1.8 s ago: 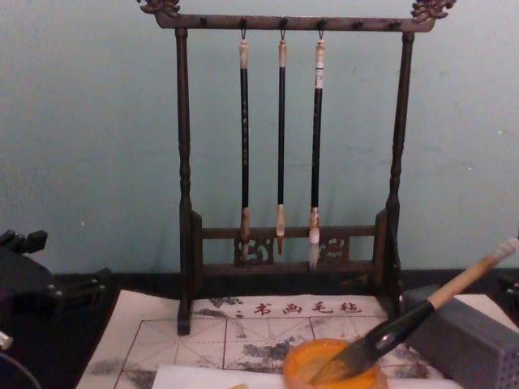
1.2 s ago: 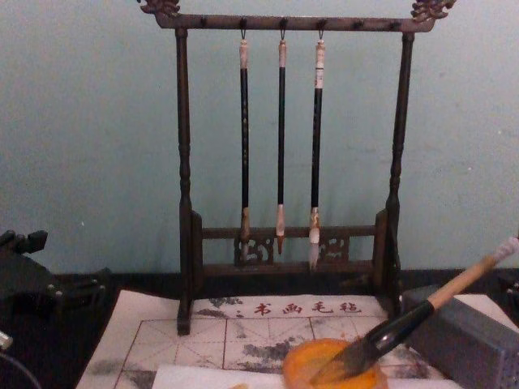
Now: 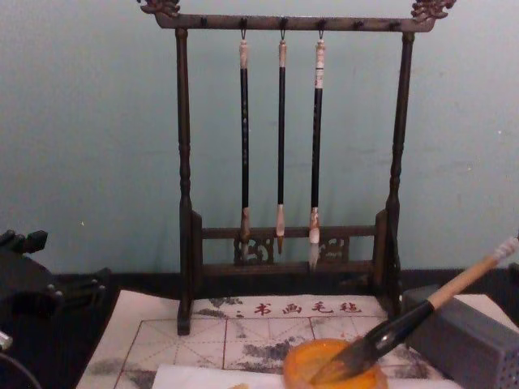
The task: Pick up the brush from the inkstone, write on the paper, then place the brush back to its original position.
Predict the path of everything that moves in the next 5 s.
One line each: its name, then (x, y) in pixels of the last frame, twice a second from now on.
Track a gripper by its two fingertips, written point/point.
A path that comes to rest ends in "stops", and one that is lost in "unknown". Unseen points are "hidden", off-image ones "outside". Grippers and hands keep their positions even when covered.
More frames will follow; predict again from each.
robot's right gripper: (515, 268)/outside (509, 265)/outside (502, 251)/outside (497, 236)/outside (485, 232)/(506, 279) (471, 230)/(488, 278) (469, 230)/(485, 279) (469, 230)/(486, 279) (470, 236)/(483, 273) (476, 248)/(480, 263) (477, 251)/(481, 261)

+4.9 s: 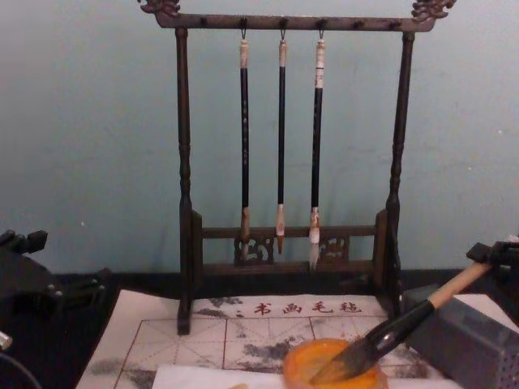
large calligraphy brush with wooden handle: (412, 317) (415, 304) (419, 291) (423, 278) (430, 269) (420, 271) (398, 276) (363, 282) (336, 293) (321, 302) (314, 310)
robot's right gripper: (477, 251)/(481, 261) (477, 251)/(481, 261) (486, 240)/(488, 250) (494, 216)/(496, 227) (503, 190)/(504, 201) (499, 196)/(500, 206) (464, 200)/(467, 211) (421, 203)/(424, 213) (388, 210)/(392, 219) (371, 219)/(376, 227) (363, 223)/(367, 231)

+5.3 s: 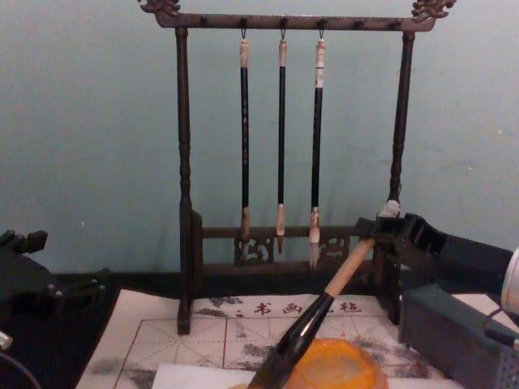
large calligraphy brush with wooden handle: (313, 313) (322, 304) (331, 296) (344, 275) (360, 260) (391, 259) (411, 263) (420, 271) (425, 277) (423, 284) (417, 296)
robot's right gripper: (363, 225)/(368, 232) (370, 219)/(375, 225) (380, 210)/(386, 217) (397, 191)/(401, 198) (418, 179)/(422, 187) (453, 179)/(457, 187) (475, 186)/(480, 195) (482, 195)/(486, 203) (492, 202)/(497, 211) (491, 210)/(496, 219) (486, 223)/(491, 232)

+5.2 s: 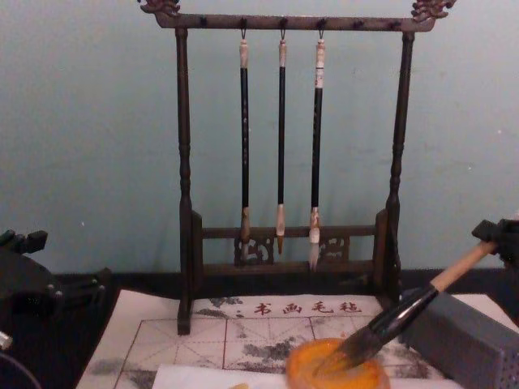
large calligraphy brush with wooden handle: (415, 301) (413, 306) (412, 310) (412, 310) (413, 312) (415, 314) (416, 316) stops
robot's right gripper: (484, 228)/(489, 238) (481, 237)/(486, 246) (481, 239)/(486, 248) (481, 239)/(486, 248) (476, 233)/(487, 252) (470, 222)/(492, 262) (469, 219)/(495, 266) (476, 218)/(503, 263) (494, 235)/outside (513, 265)/outside outside

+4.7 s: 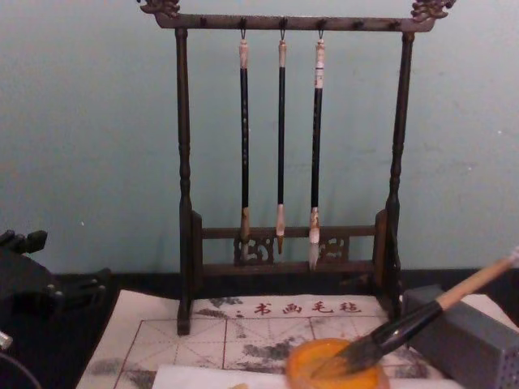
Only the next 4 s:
robot's right gripper: (517, 277)/outside outside stops

